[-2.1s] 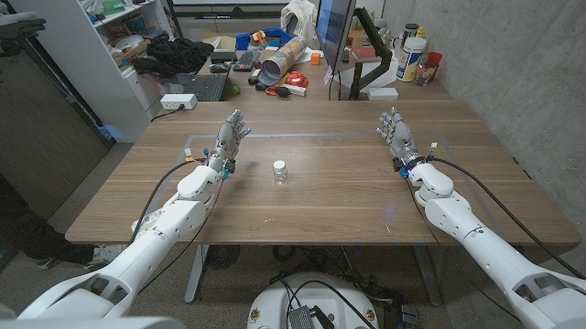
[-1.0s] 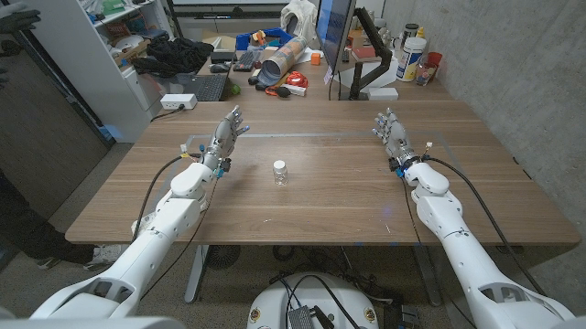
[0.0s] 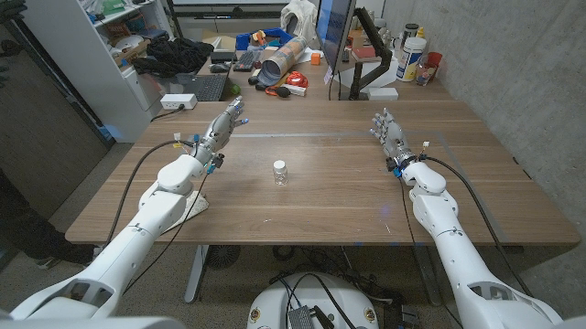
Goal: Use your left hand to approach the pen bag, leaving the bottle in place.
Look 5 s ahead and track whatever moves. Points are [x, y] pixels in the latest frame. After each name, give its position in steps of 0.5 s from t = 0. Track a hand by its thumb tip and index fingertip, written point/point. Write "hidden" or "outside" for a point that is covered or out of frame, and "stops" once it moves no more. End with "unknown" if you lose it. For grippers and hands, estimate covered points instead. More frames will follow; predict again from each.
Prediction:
left robot hand: [242, 109]/[240, 97] [240, 104]/[239, 92] [237, 101]/[238, 90] [235, 97]/[237, 87] [233, 95]/[235, 86] [233, 97]/[236, 86] [235, 100]/[238, 87] [236, 104]/[239, 89] [237, 110]/[240, 93] [235, 116]/[239, 97] [233, 122]/[237, 101]

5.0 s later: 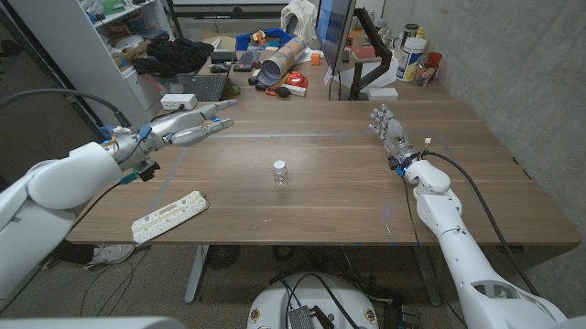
left robot hand: [233, 122]/[237, 101] [227, 127]/[230, 107] [223, 134]/[226, 115] [222, 142]/[224, 123] [220, 149]/[223, 132] [218, 157]/[221, 140] [216, 163]/[219, 146] [214, 170]/[217, 154] [210, 176]/[212, 160] [205, 181]/[208, 166] [199, 186]/[203, 169]

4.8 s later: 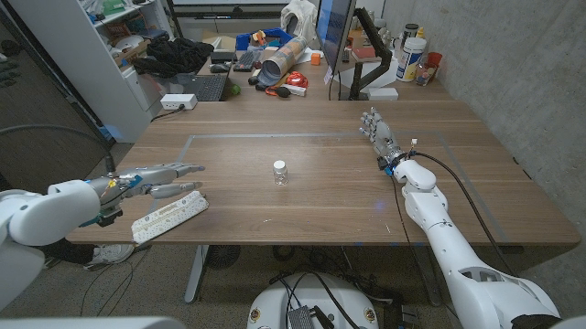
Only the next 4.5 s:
left robot hand: [201, 185]/[205, 168] [195, 188]/[199, 171] [188, 192]/[192, 174] [185, 195]/[190, 177] [183, 198]/[187, 180] [182, 200]/[185, 183] [181, 202]/[184, 185] stops

